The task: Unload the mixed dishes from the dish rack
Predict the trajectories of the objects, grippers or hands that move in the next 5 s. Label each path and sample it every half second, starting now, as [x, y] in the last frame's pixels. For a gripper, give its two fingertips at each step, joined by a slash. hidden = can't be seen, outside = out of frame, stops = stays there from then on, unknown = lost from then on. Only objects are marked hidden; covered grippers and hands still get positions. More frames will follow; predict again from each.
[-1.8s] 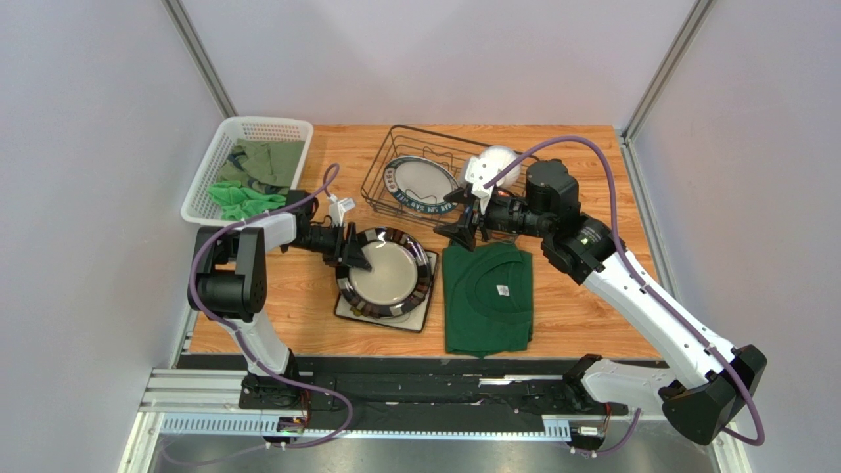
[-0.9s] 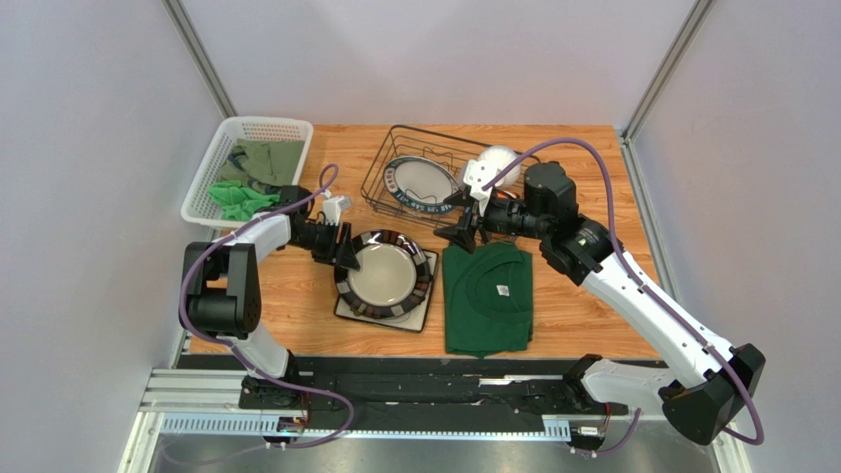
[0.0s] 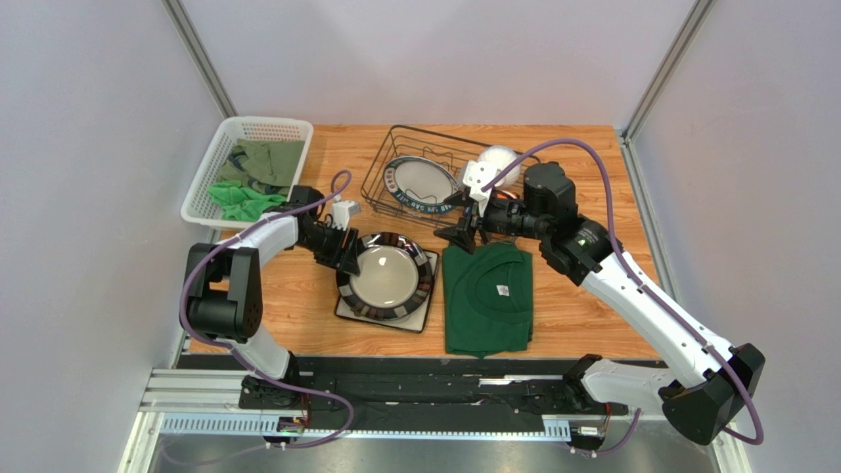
white plate with teal lettered rim: [422, 185] [422, 185] [422, 185] [422, 185] [422, 185] [422, 185] [422, 185] [420, 183] [428, 181] [447, 183] [453, 188]
robot's left gripper: [348, 269]/[360, 273] [345, 276]/[357, 281] [338, 262]/[352, 269] [333, 235]/[355, 251] [333, 224]/[357, 246] stops
robot's right gripper: [434, 232]/[443, 203] [433, 232]/[442, 203] [434, 229]/[445, 199] [427, 214]/[447, 177] [423, 179]/[443, 146] [419, 173]/[436, 144] [422, 178]/[432, 159] [425, 175]/[430, 164] [427, 174]/[432, 163] [430, 154]/[435, 142] [431, 147]/[437, 135]

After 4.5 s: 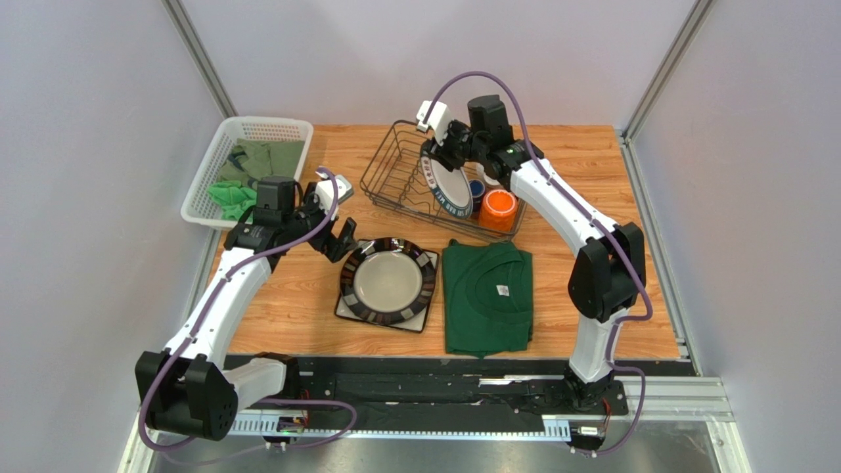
white plate with teal lettered rim: [447, 183] [452, 187] [463, 219] [470, 243] [470, 244] [470, 244] [470, 244] [469, 245] [471, 234] [464, 229] [440, 241]
robot's left gripper: [335, 220]/[358, 244] [334, 218]/[357, 242] [338, 205]/[361, 229] [339, 205]/[362, 230] [339, 206]/[361, 231] [339, 211]/[361, 236] [340, 216]/[361, 241] [340, 216]/[361, 241] [338, 215]/[360, 241] [341, 215]/[362, 241] [365, 217]/[380, 245]
robot's right gripper: [429, 155]/[435, 143] [431, 148]/[437, 135] [429, 135]/[432, 129] [435, 184]/[446, 158] [465, 208]/[478, 174] [481, 217]/[492, 186] [481, 227]/[488, 204] [480, 219]/[481, 217] [484, 216]/[485, 214] [483, 197]/[483, 195] [454, 220]/[455, 220]

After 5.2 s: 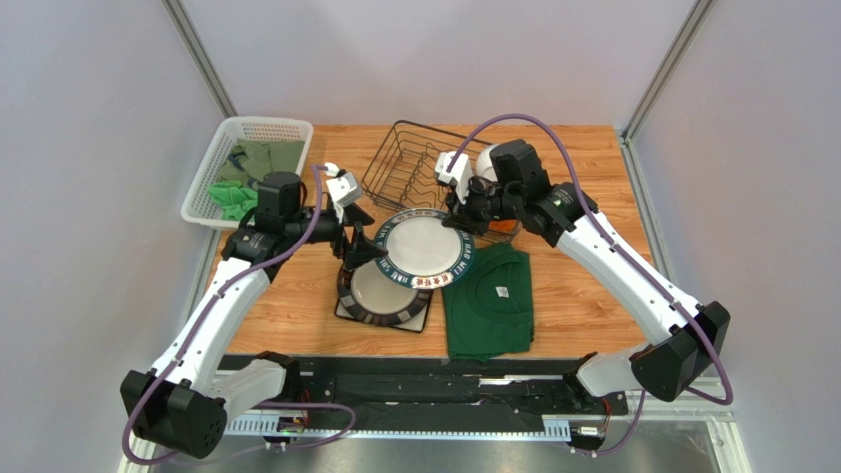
white plate with teal lettered rim: [424, 248] [416, 248] [412, 260] [394, 263] [389, 274] [386, 280] stops
robot's left gripper: [375, 222]/[388, 250] [385, 232]/[389, 241] [384, 243]/[384, 243] [367, 250]/[367, 250] [363, 262]/[363, 262] [360, 268]/[361, 268] [355, 268]/[363, 268] [347, 266]/[358, 267] [337, 255]/[352, 258] [330, 241]/[348, 249] [327, 239]/[348, 248]
robot's right gripper: [443, 223]/[444, 221] [436, 223]/[436, 222] [434, 233]/[437, 223] [433, 244]/[448, 208] [437, 245]/[453, 207] [449, 252]/[465, 215] [456, 252]/[472, 216] [462, 246]/[481, 210] [469, 228]/[493, 195] [467, 193]/[494, 166] [459, 196]/[485, 172]

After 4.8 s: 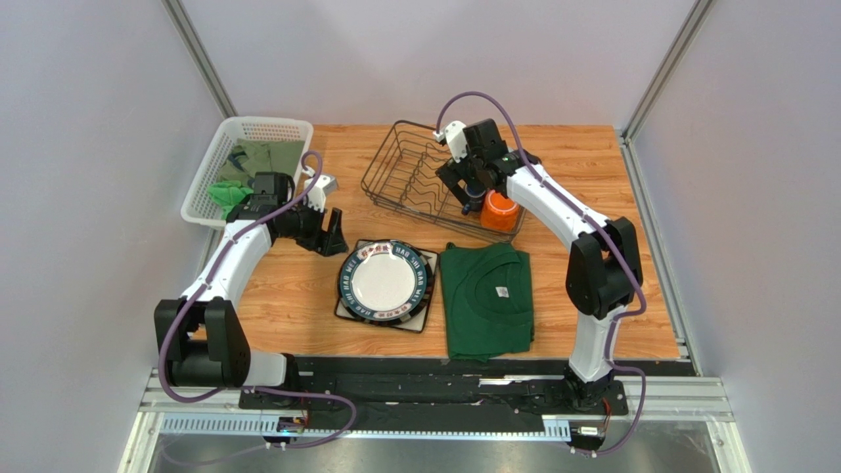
dark blue mug: [474, 194] [474, 194] [473, 197] [472, 198] [468, 186] [449, 173] [431, 195] [421, 199] [419, 200] [417, 203] [414, 205]
robot's left gripper: [327, 239]/[348, 248] [327, 239]/[347, 248] [327, 238]/[348, 248] [328, 238]/[348, 248] [333, 238]/[351, 248] [346, 218]/[361, 229] [368, 205]/[378, 219] [398, 207]/[403, 219] [405, 200]/[408, 208] [410, 199]/[411, 203] [411, 206]/[411, 206]
robot's right gripper: [461, 193]/[487, 168] [462, 204]/[486, 181] [463, 204]/[486, 183] [465, 201]/[483, 186] [460, 189]/[479, 174] [441, 171]/[461, 159] [424, 195]/[437, 185] [417, 199]/[426, 189] [415, 201]/[423, 191] [410, 209]/[418, 198] [410, 214]/[416, 202]

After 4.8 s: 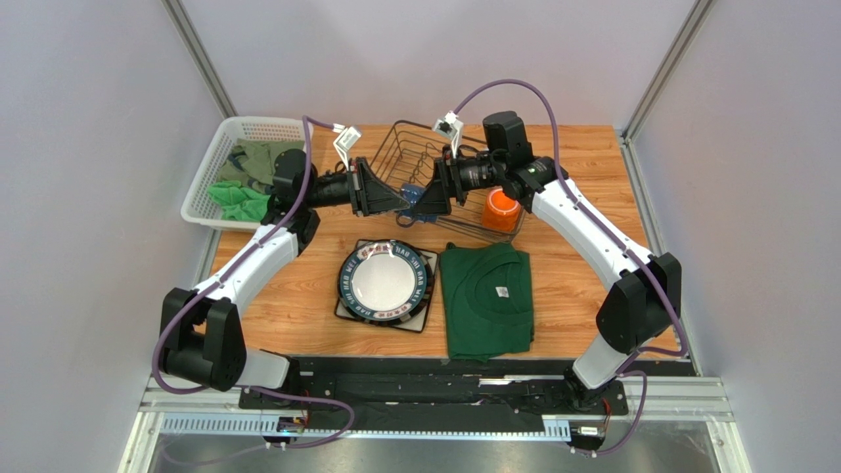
dark blue mug: [417, 204] [409, 208] [385, 203] [345, 220] [320, 232] stops
robot's left gripper: [411, 203]/[411, 203] [411, 212]/[411, 212] [379, 203]/[379, 203] [335, 212]/[335, 212] [326, 237]/[326, 237] [329, 230]/[329, 230] [333, 229]/[333, 230] [329, 227]/[334, 231] [325, 221]/[338, 230] [323, 210]/[339, 221] [322, 205]/[338, 218]
robot's right gripper: [410, 212]/[417, 200] [412, 223]/[420, 206] [417, 227]/[427, 206] [418, 226]/[431, 204] [421, 227]/[434, 204] [423, 229]/[437, 205] [436, 213]/[457, 189] [457, 201]/[486, 181] [475, 191]/[507, 173] [487, 177]/[518, 158] [492, 174]/[517, 149]

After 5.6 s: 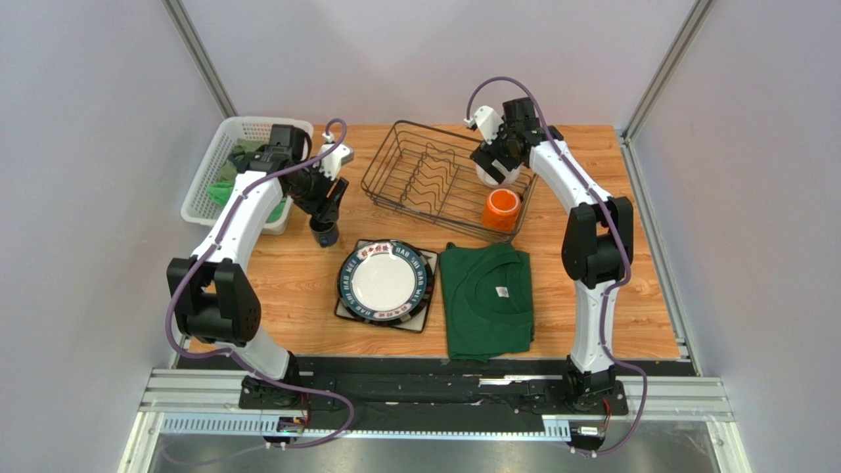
white bowl: [498, 166] [498, 166] [498, 166] [498, 166] [498, 166] [495, 166] [491, 166] [486, 172] [480, 178] [473, 181] [464, 185]
robot's left gripper: [322, 206]/[339, 218] [324, 204]/[340, 216] [324, 204]/[340, 216] [325, 206]/[340, 217] [326, 206]/[341, 218] [326, 206]/[341, 218] [327, 206]/[342, 218] [328, 206]/[343, 218] [329, 205]/[344, 217] [337, 199]/[351, 210] [357, 177]/[368, 188]
robot's right gripper: [496, 174]/[517, 148] [496, 174]/[515, 148] [493, 176]/[510, 149] [492, 175]/[508, 150] [492, 174]/[508, 150] [490, 172]/[506, 149] [486, 172]/[500, 149] [487, 177]/[501, 154] [478, 184]/[491, 160] [471, 185]/[484, 162] [463, 184]/[475, 158]

